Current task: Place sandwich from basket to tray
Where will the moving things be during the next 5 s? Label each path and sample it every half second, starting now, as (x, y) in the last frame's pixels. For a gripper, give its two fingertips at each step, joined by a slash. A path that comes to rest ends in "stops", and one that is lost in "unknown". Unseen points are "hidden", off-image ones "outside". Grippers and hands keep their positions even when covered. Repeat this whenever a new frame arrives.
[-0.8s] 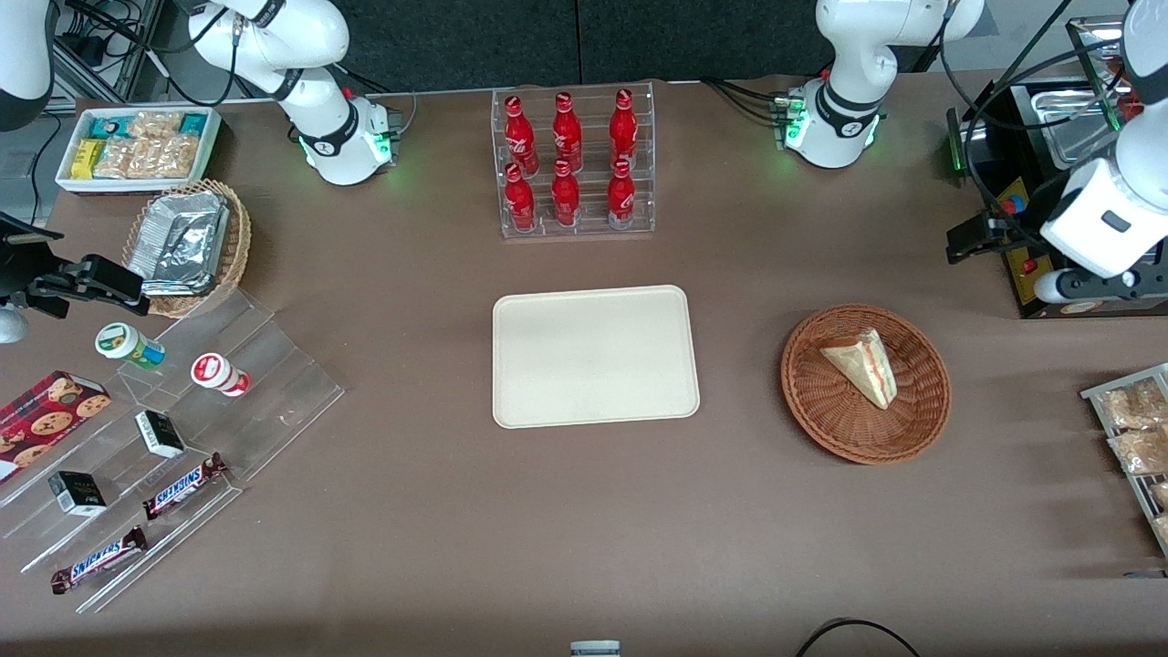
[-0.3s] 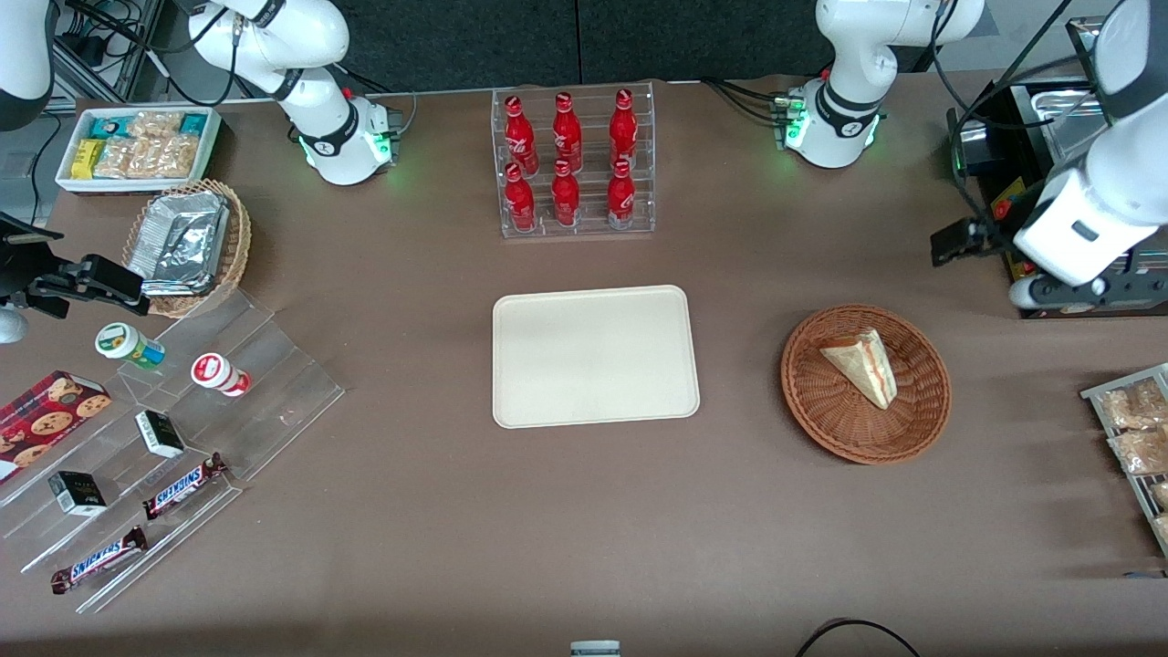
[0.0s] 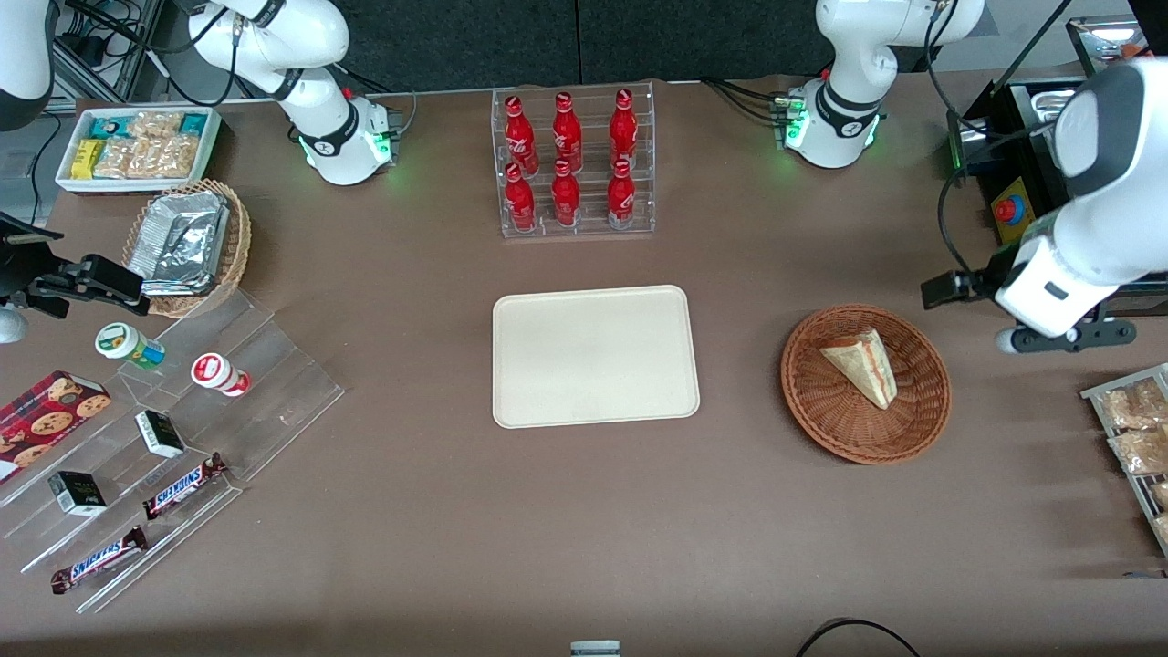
triangular wrapped sandwich: (863, 365) (863, 365) (863, 365) (863, 365) (863, 365) (859, 365) (848, 362) (778, 367) (693, 375) (631, 376) (604, 368)
gripper: (928, 302)/(993, 296) (905, 347)/(957, 329) (882, 365)/(924, 336) (866, 365)/(906, 336) (853, 367)/(887, 338) (849, 354)/(861, 344) (846, 341)/(853, 336) (785, 340)/(793, 337) (686, 355)/(695, 353) (618, 350)/(626, 349) (600, 348)/(608, 347)

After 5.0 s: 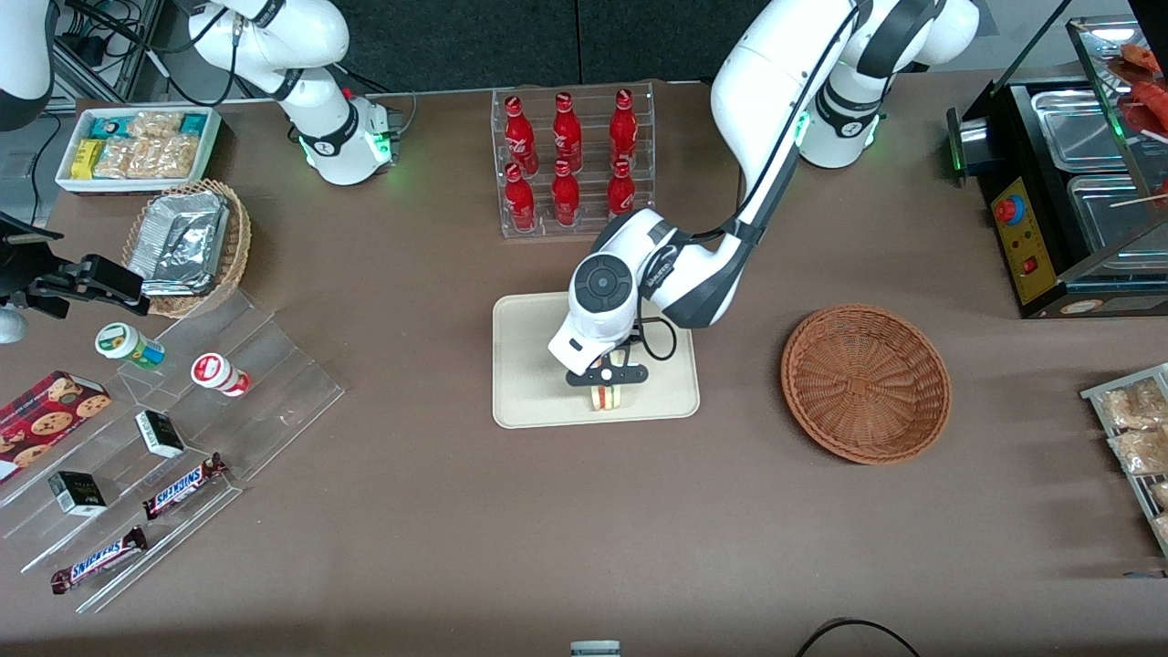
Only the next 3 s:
gripper: (600, 348)/(608, 348) (593, 341)/(602, 341) (573, 342)/(613, 340) (580, 350)/(631, 349) (679, 367)/(733, 377) (820, 372)/(880, 383) (892, 338)/(957, 344)

